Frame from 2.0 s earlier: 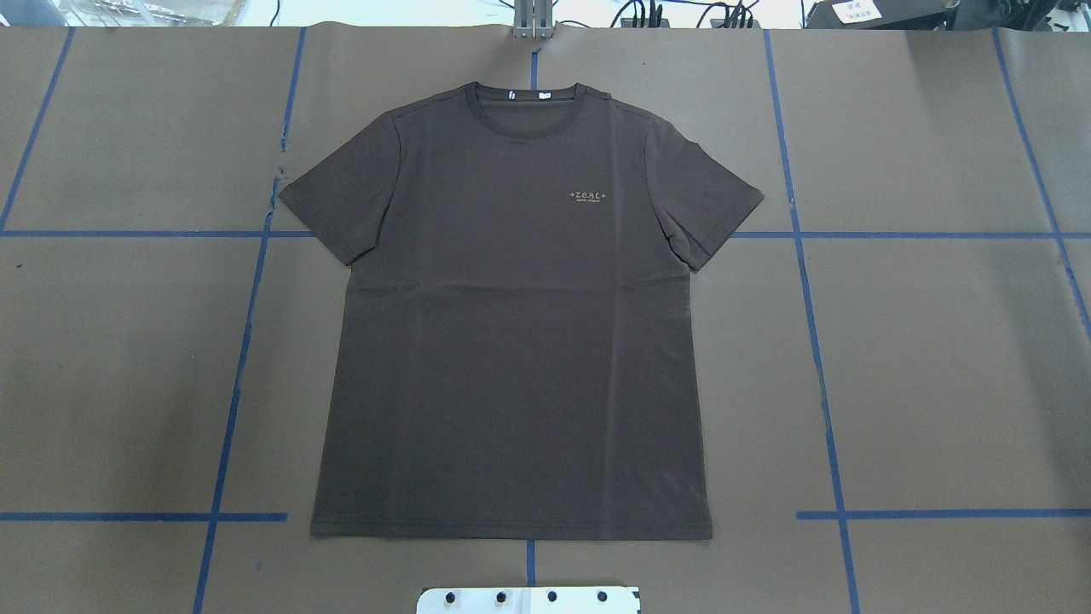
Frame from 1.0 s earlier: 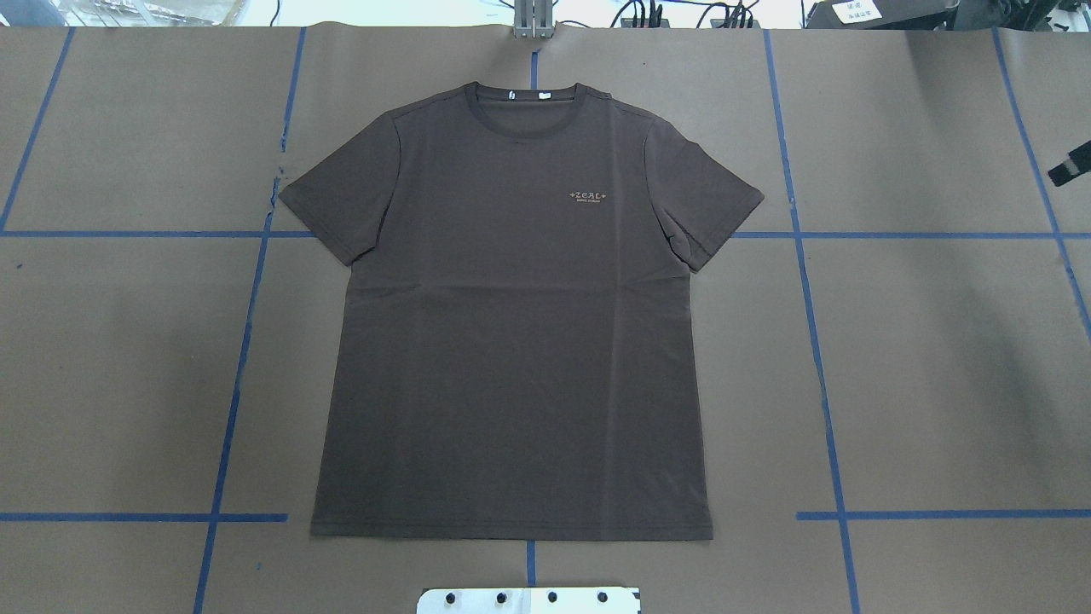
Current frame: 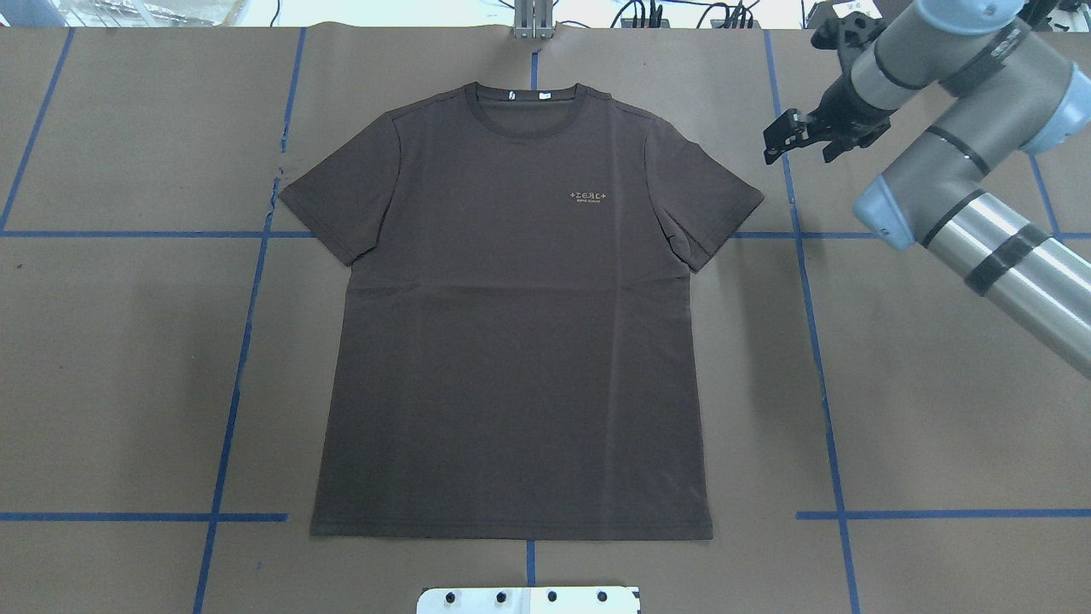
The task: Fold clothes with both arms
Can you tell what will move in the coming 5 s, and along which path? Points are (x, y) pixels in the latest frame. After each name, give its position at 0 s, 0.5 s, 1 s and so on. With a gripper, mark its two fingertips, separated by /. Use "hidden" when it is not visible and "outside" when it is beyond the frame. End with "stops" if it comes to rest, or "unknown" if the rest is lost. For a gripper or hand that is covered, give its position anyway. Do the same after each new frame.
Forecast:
robot's left gripper: outside outside outside outside outside outside outside outside outside outside (45, 58)/(109, 63)
robot's right gripper: (771, 160)/(825, 157) (733, 193)/(786, 191) (726, 197)/(778, 195) (726, 197)/(777, 194) (733, 199)/(768, 197) (738, 194)/(746, 194) (706, 169)/(707, 169) (611, 158)/(612, 158) (579, 171)/(580, 170) (569, 172)/(597, 167) (628, 135)/(690, 136)

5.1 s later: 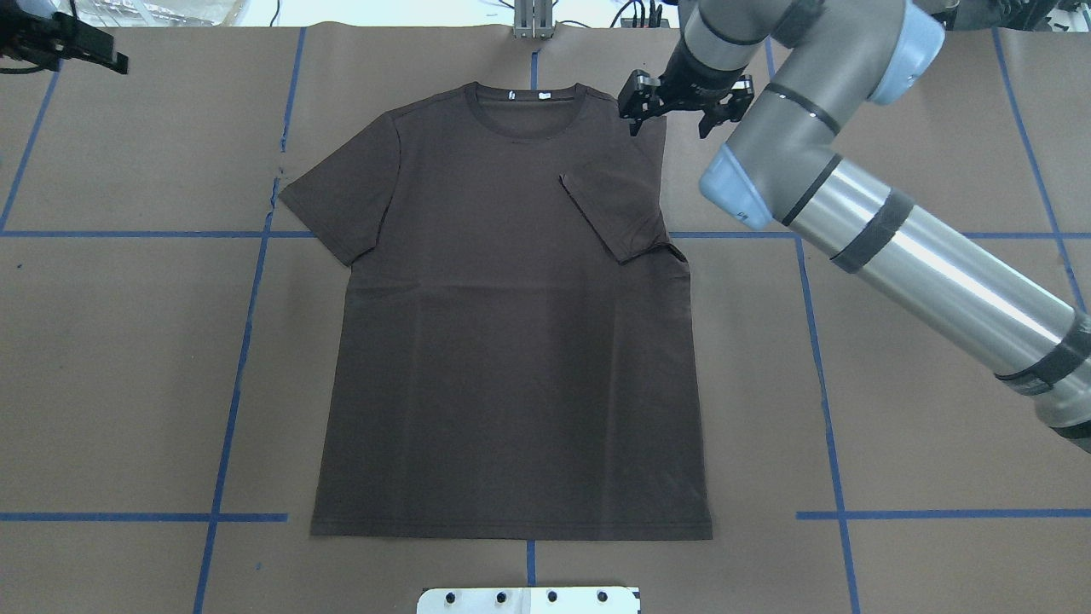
robot's left gripper: (67, 66)/(131, 69) (203, 139)/(262, 128) (248, 174)/(302, 160) (264, 191)/(318, 177) (270, 198)/(323, 186) (278, 198)/(316, 189) (291, 194)/(308, 190) (315, 180)/(317, 180) (389, 134)/(390, 133) (442, 149)/(446, 147) (431, 165)/(473, 147)
robot's right gripper: (639, 130)/(702, 132) (734, 131)/(801, 129) (742, 139)/(808, 136) (741, 141)/(807, 138) (741, 142)/(807, 139) (741, 143)/(807, 139) (741, 144)/(806, 140) (743, 146)/(808, 143) (749, 151)/(814, 148) (751, 156)/(816, 152) (759, 169)/(822, 167)

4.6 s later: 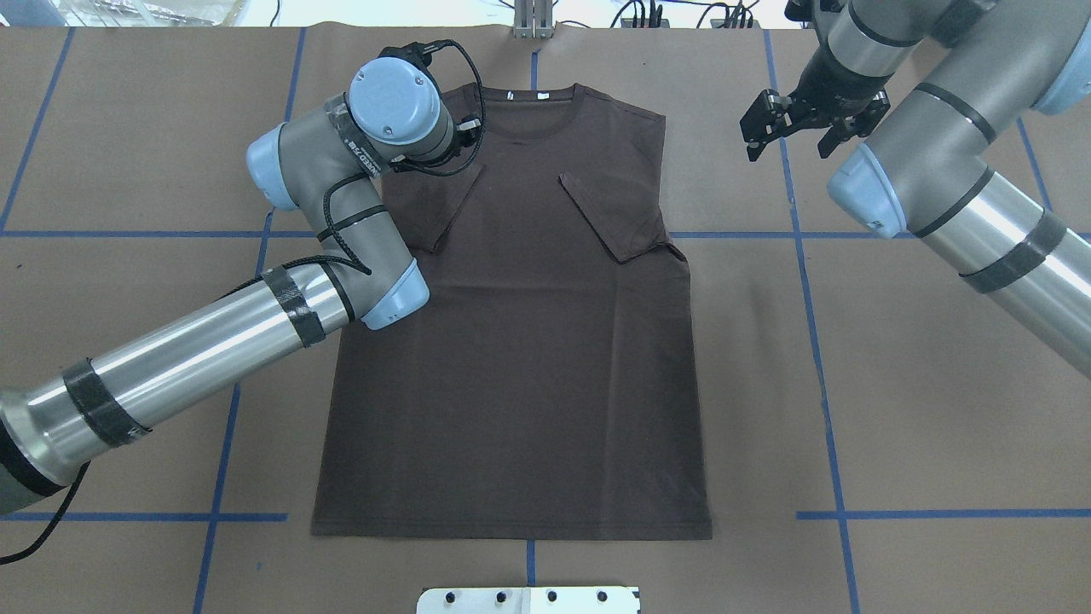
robot's left gripper: (441, 156)/(454, 150) (417, 175)/(472, 155) (351, 210)/(413, 201) (296, 236)/(361, 228) (290, 239)/(355, 230) (290, 238)/(355, 230) (289, 237)/(355, 228) (289, 237)/(355, 228) (277, 272)/(341, 257) (285, 426)/(349, 398) (299, 510)/(361, 478)
robot's right gripper: (753, 158)/(817, 155) (757, 180)/(820, 179) (730, 294)/(795, 299) (683, 448)/(750, 458) (675, 506)/(742, 516) (677, 523)/(742, 531) (685, 528)/(724, 533) (702, 530)/(704, 530) (691, 525)/(693, 525) (683, 516)/(685, 516) (674, 515)/(676, 515)

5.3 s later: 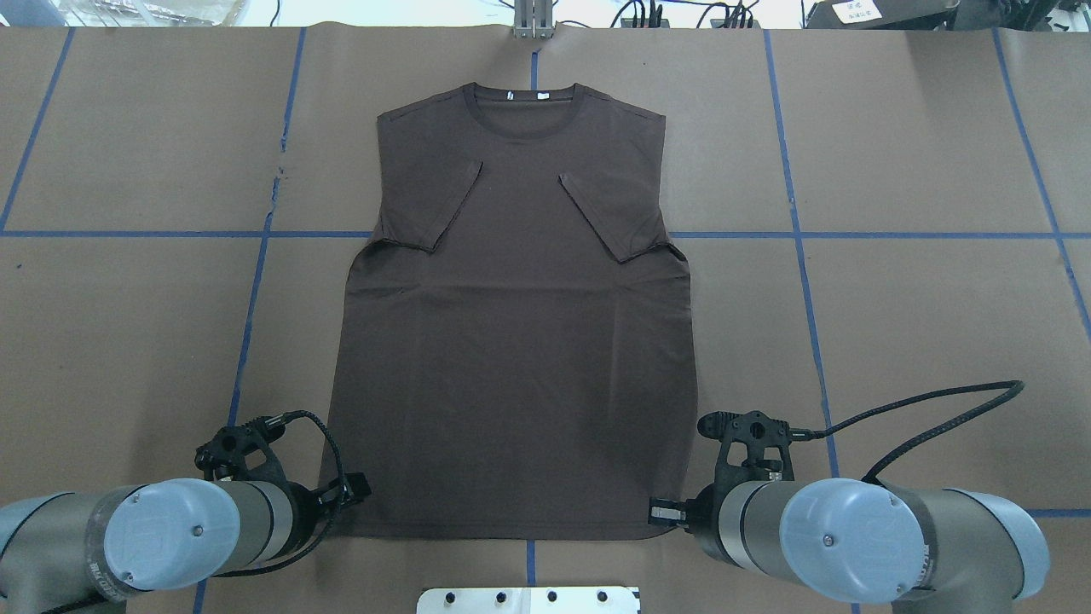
dark brown t-shirt: (515, 319) (515, 319) (515, 319) (514, 320) (513, 325) (512, 341) (515, 402) (513, 378) (511, 353) (509, 327) (502, 308)
robot's left gripper: (297, 527)/(358, 495) (295, 530)/(351, 500) (298, 530)/(345, 505) (321, 523)/(327, 519) (326, 523)/(327, 522) (328, 551)/(329, 551) outside outside (305, 515)/(307, 514) (307, 360)/(309, 359) (300, 266)/(301, 265)
robot's right gripper: (674, 513)/(676, 513) (674, 507)/(676, 508) (674, 506)/(676, 506) (679, 500)/(680, 500) (681, 497)/(683, 497) (708, 510)/(709, 511) (748, 596)/(750, 596) (729, 544)/(731, 544) (721, 399)/(722, 399) (702, 300)/(704, 300) (678, 232)/(679, 233)

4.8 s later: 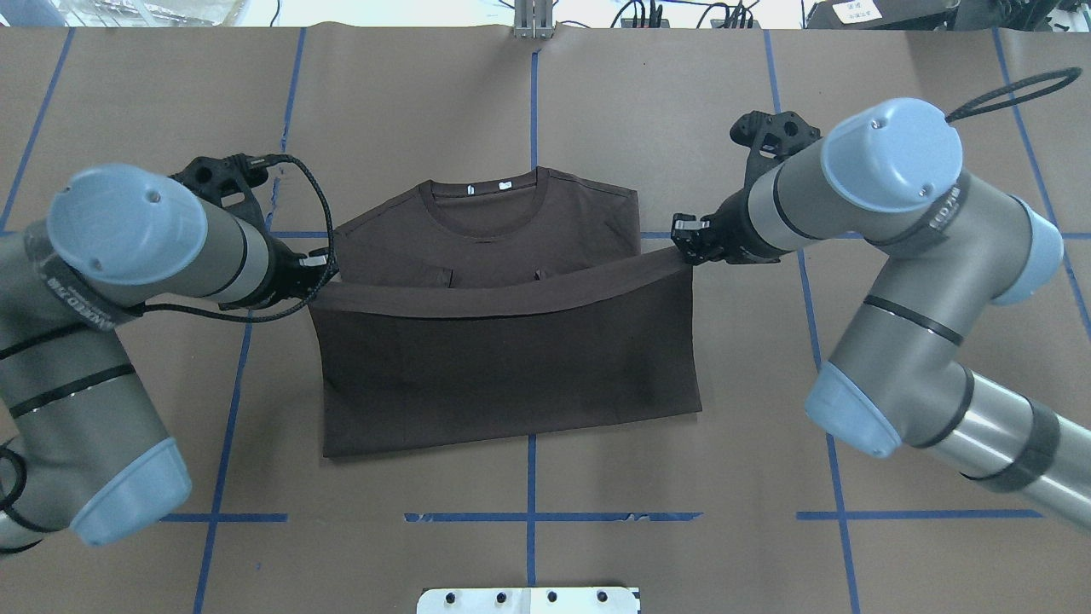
dark brown t-shirt: (506, 312) (497, 303) (497, 297) stops
robot's left gripper: (308, 294)/(309, 293) (298, 248)/(300, 248) (306, 226)/(307, 226) (308, 220)/(310, 220) (305, 221)/(306, 221) (312, 217)/(313, 217) (311, 217)/(319, 214) (287, 219)/(347, 202) (289, 217)/(351, 198) (293, 213)/(355, 193) (295, 211)/(357, 191)
robot's right gripper: (690, 259)/(692, 260) (669, 209)/(671, 210) (668, 180)/(670, 180) (653, 168)/(654, 168) (651, 163)/(652, 163) (646, 157)/(647, 157) (640, 159)/(648, 161) (629, 176)/(682, 191) (661, 273)/(718, 285) (656, 323)/(710, 332) (650, 343)/(698, 349)

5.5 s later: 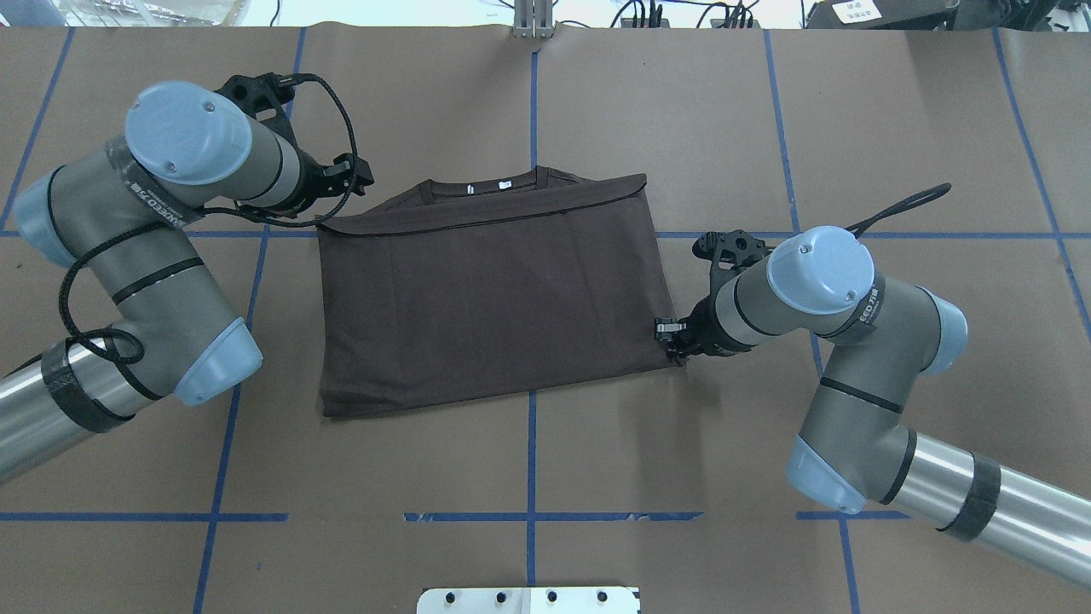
dark brown t-shirt: (499, 292) (519, 304) (558, 333) (617, 397) (630, 416) stops
robot's left gripper: (296, 210)/(358, 190) (298, 208)/(360, 187) (299, 206)/(362, 185) (307, 208)/(369, 184) (347, 268)/(407, 238) (409, 421)/(463, 379) (418, 467)/(469, 423) (419, 481)/(468, 437) (408, 485)/(456, 442) (414, 485)/(453, 449) (436, 471)/(437, 470)
robot's right gripper: (669, 351)/(677, 352) (682, 356)/(683, 356) (740, 421)/(741, 421) (801, 542)/(801, 542) (778, 545)/(817, 540) (743, 417)/(807, 419) (739, 386)/(802, 390) (734, 378)/(797, 383) stops

